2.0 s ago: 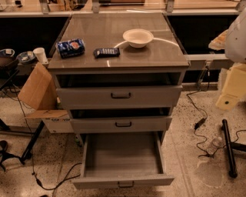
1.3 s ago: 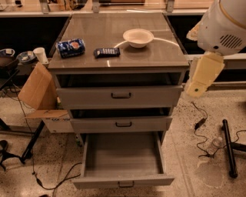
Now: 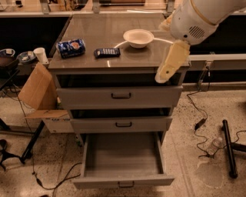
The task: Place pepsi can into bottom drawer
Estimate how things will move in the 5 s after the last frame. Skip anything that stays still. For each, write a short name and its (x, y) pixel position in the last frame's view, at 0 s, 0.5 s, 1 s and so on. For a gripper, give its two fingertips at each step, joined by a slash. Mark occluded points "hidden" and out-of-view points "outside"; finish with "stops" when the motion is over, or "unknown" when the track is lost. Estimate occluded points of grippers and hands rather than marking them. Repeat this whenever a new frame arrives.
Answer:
robot gripper with yellow fingers: (159, 80)/(160, 27) (138, 64)/(140, 16) (120, 57)/(125, 9) (108, 56)/(113, 7) (98, 60)/(99, 14) (91, 65)/(92, 21) (88, 68)/(92, 25) (80, 63)/(91, 26) (72, 59)/(87, 24) (67, 57)/(82, 24) (66, 57)/(82, 28)

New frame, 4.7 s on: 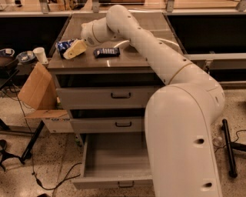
blue pepsi can: (70, 48) (70, 48) (70, 48) (68, 49) (66, 48) (66, 46) (69, 43) (71, 52) (77, 66) (82, 84) (86, 102)
robot gripper with yellow fingers: (66, 57)/(81, 26) (65, 57)/(81, 29) (64, 57)/(79, 32) (65, 55)/(72, 39) (67, 51)/(71, 40) (69, 49)/(74, 38) (73, 47)/(80, 34) (76, 57)/(81, 40) (82, 71)/(86, 51) (87, 88)/(90, 70) (90, 105)/(92, 88)

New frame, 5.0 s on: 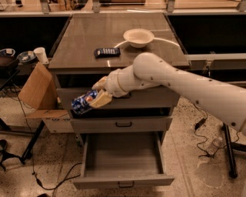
blue pepsi can: (86, 102) (87, 111) (87, 119) (89, 126) (90, 127) (92, 135) (95, 144) (96, 151) (96, 157) (96, 161) (94, 164)
robot gripper with yellow fingers: (90, 105)/(92, 88) (91, 114)/(93, 98) (91, 122)/(93, 107) (92, 128)/(95, 114) (92, 129)/(95, 114) (95, 137)/(98, 124) (97, 146)/(100, 134) (98, 153)/(101, 141) (98, 159)/(101, 149) (97, 164)/(100, 153) (95, 167)/(98, 157)

